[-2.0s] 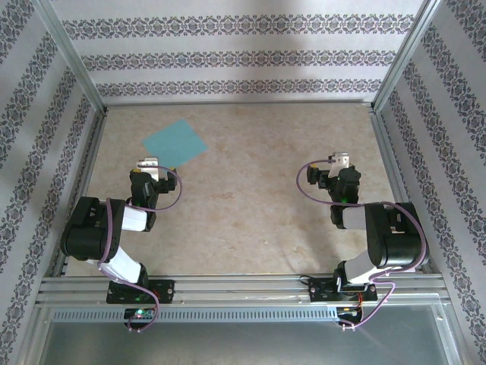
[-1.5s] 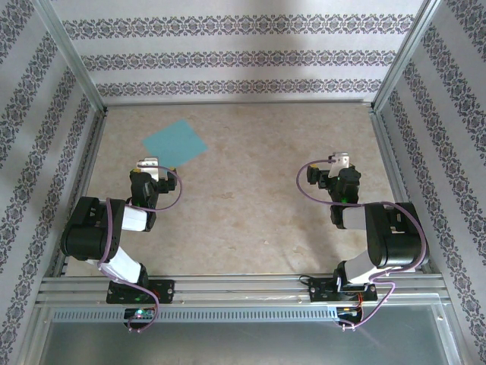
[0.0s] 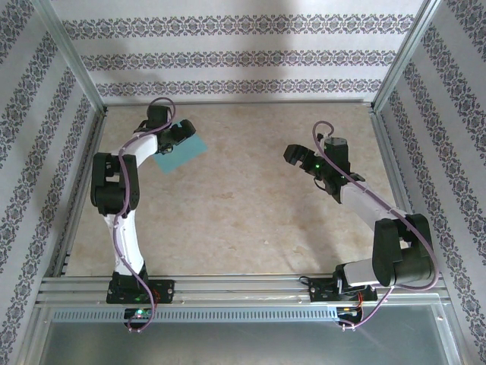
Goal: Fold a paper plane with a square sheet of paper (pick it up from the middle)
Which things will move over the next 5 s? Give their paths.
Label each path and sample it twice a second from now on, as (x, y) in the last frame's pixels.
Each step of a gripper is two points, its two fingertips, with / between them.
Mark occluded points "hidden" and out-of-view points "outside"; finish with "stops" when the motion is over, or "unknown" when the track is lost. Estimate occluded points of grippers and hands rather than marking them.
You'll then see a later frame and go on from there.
light blue paper sheet: (175, 145) (196, 165) (216, 186) (220, 202) (220, 202) (220, 202) (219, 203) (218, 204) (238, 194) (241, 199) (239, 203)
robot's left gripper: (172, 144)/(190, 131) (180, 153)/(198, 142) (212, 192)/(233, 188) (210, 195)/(235, 192) (209, 196)/(233, 192) (209, 201)/(233, 198) (210, 202)/(232, 199) (210, 202)/(229, 199) (232, 194)/(240, 192) (233, 201)/(240, 198) (227, 205)/(234, 202)
robot's right gripper: (288, 151)/(307, 160) (287, 155)/(306, 164) (288, 162)/(307, 173) (274, 172)/(295, 181) (265, 178)/(286, 186) (267, 179)/(288, 187) (267, 179)/(288, 188) (267, 180)/(288, 188) (267, 176)/(287, 185) stops

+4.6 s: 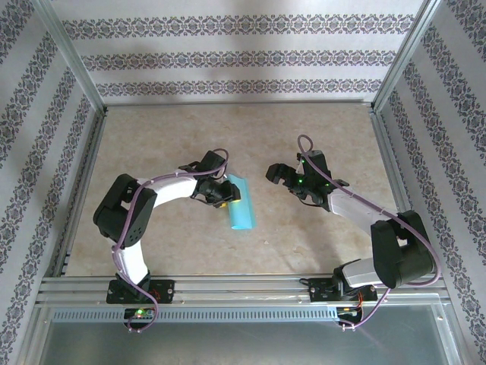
robot's left gripper: (231, 203)/(238, 200) (227, 205)/(234, 202) (226, 206)/(235, 202) (226, 208)/(235, 204) (226, 209)/(235, 204) (226, 209)/(235, 204) (226, 209)/(235, 204) (226, 209)/(236, 204) (226, 205)/(237, 200) (224, 193)/(233, 188) (237, 200)/(242, 197)
robot's right gripper: (269, 174)/(287, 185) (268, 175)/(286, 187) (267, 177)/(286, 188) (267, 180)/(285, 191) (265, 183)/(282, 193) (251, 193)/(257, 195) (243, 197)/(244, 197) (243, 200)/(244, 200) stops

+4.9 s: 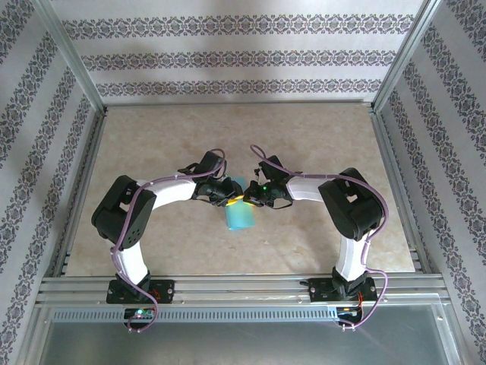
robot's left gripper: (237, 200)/(242, 197) (233, 204)/(237, 202) (229, 206)/(233, 204) (223, 203)/(227, 201) (229, 213)/(233, 211) (224, 217)/(227, 215) (233, 219)/(236, 217) (222, 232)/(225, 231) (231, 221)/(234, 220) (221, 232)/(224, 231) (227, 196)/(230, 195)

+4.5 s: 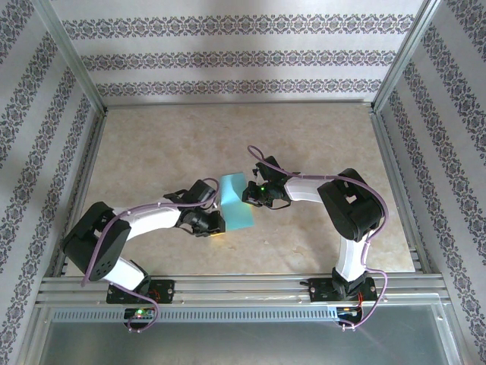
robot's left gripper: (221, 232)/(224, 232) (227, 196)/(230, 195) (228, 192)/(231, 191) (223, 189)/(225, 188) (221, 184)/(224, 183) (227, 202)/(229, 201) (212, 192)/(214, 191) (229, 192)/(231, 190) (224, 189)/(227, 187) (225, 180)/(227, 178) (224, 181)/(226, 179)

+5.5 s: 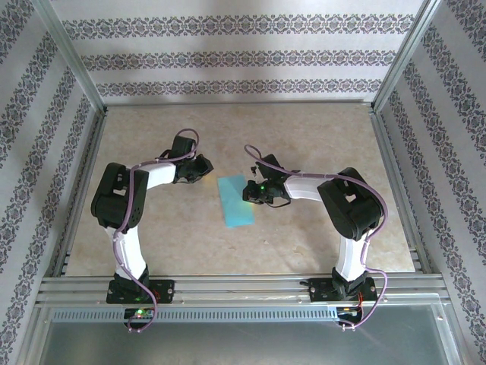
light blue paper sheet: (235, 201) (246, 202) (246, 203) (246, 203) (246, 203) (246, 203) (246, 202) stops
robot's left gripper: (209, 171)/(211, 169) (229, 184)/(231, 182) (228, 189)/(230, 188) (228, 189)/(229, 188) (228, 189)/(229, 188) (229, 188)/(230, 187) (229, 186)/(230, 186) (233, 189)/(238, 186) (236, 196)/(240, 195) (241, 192)/(245, 192) (240, 196)/(242, 195)
robot's right gripper: (246, 199)/(247, 199) (253, 198)/(254, 198) (249, 198)/(251, 198) (234, 204)/(234, 204) (232, 208)/(232, 208) (237, 223)/(237, 223) (242, 226)/(242, 226) (268, 192)/(275, 195) (271, 192)/(278, 195) (272, 196)/(278, 199) (269, 206)/(276, 211)

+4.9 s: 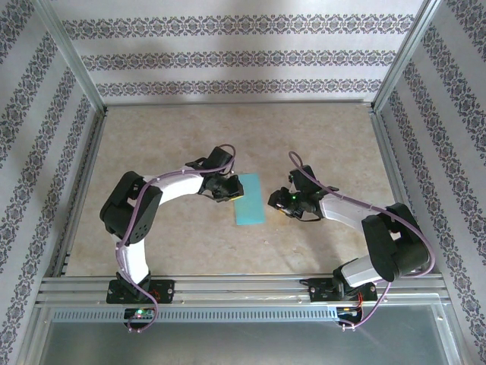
robot's right gripper: (270, 204)/(277, 208) (263, 213)/(270, 218) (260, 216)/(267, 220) (259, 217)/(265, 221) (257, 214)/(262, 217) (259, 212)/(261, 214) (261, 215)/(261, 215) (257, 212)/(257, 212) (245, 203)/(245, 203) stops

